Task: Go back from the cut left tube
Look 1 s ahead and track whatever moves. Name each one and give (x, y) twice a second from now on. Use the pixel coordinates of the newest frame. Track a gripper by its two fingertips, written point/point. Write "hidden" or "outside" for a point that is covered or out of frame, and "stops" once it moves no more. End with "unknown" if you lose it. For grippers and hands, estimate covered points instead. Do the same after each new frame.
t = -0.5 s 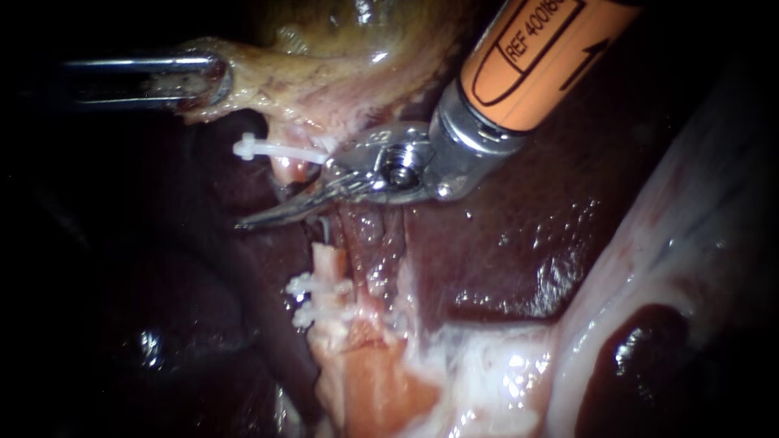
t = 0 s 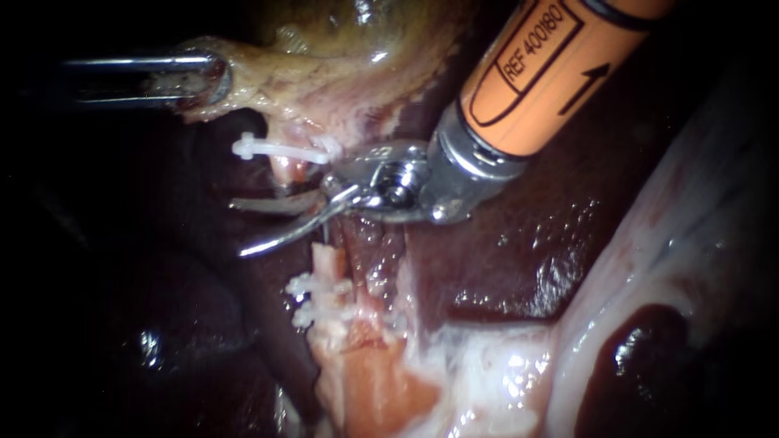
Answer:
right gripper: (229, 203)/(240, 254) (366, 220)/(375, 293) (450, 210)/(453, 286)

